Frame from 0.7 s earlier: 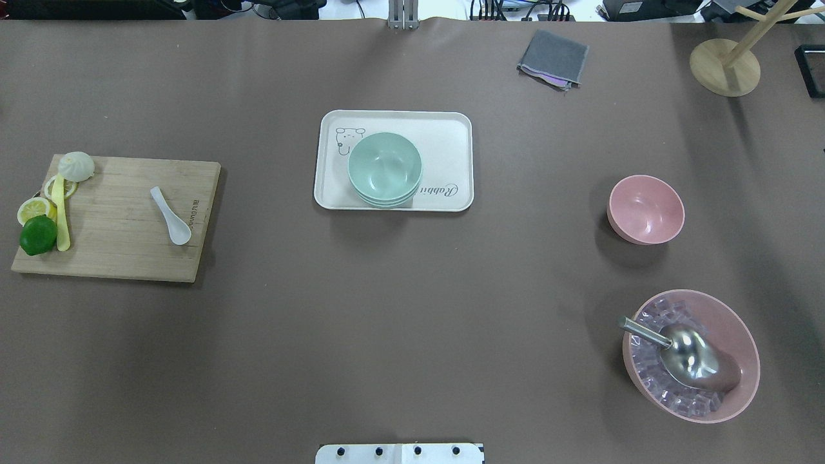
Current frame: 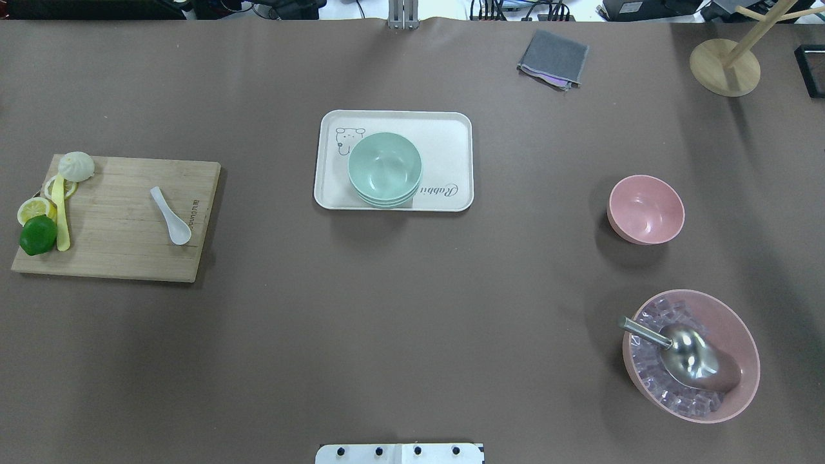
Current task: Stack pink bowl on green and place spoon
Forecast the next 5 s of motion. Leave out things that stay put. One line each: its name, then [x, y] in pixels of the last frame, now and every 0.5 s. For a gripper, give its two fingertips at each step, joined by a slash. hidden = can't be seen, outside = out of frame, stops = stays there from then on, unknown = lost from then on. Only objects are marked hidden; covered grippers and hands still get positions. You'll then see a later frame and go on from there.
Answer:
small pink bowl: [646, 210] [646, 210] [646, 210] [646, 210] [646, 210] [646, 210] [633, 204] [559, 166] [482, 136] [404, 135] [388, 148]
robot's left gripper: outside outside outside outside outside outside outside [44, 180]/[96, 171] [113, 193]/[162, 181] [150, 201]/[180, 192] [168, 201]/[178, 198]
robot's right gripper: outside outside outside [784, 172]/outside [690, 201]/[736, 202] [652, 205]/[696, 207] [661, 212]/[674, 213] [615, 179]/[617, 180] [511, 153]/[513, 154] [438, 156]/[440, 157] [417, 174]/[420, 175]

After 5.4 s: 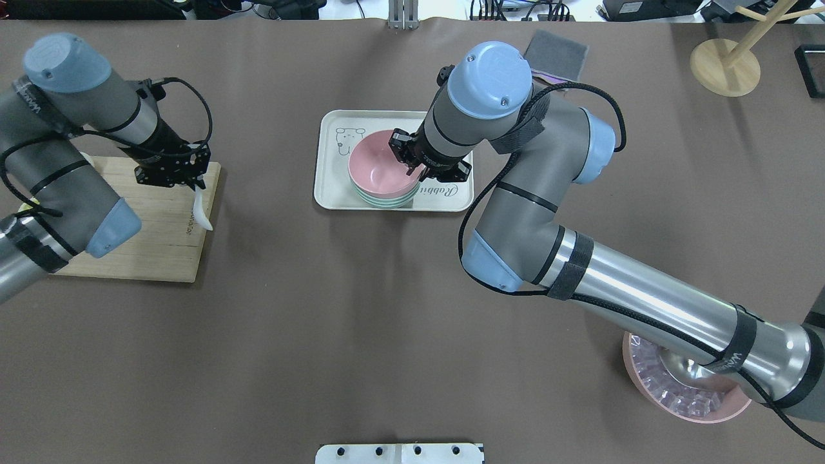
white soup spoon: [201, 209] [279, 166] [347, 153] [376, 159] stops
robot's left gripper: [197, 187]/[200, 185] [270, 148]/[273, 146] [345, 124]/[348, 121] [328, 132]/[354, 112] [166, 150]/[209, 138] outside/[29, 167] outside outside outside outside outside
robot's right gripper: [415, 171]/[421, 174] [445, 144]/[481, 163] [546, 149]/[591, 168] [597, 156]/[643, 171] [678, 154]/[724, 162] [760, 151]/[807, 149] [788, 153]/outside [776, 149]/[823, 142] [787, 150]/outside [807, 141]/outside [809, 148]/outside

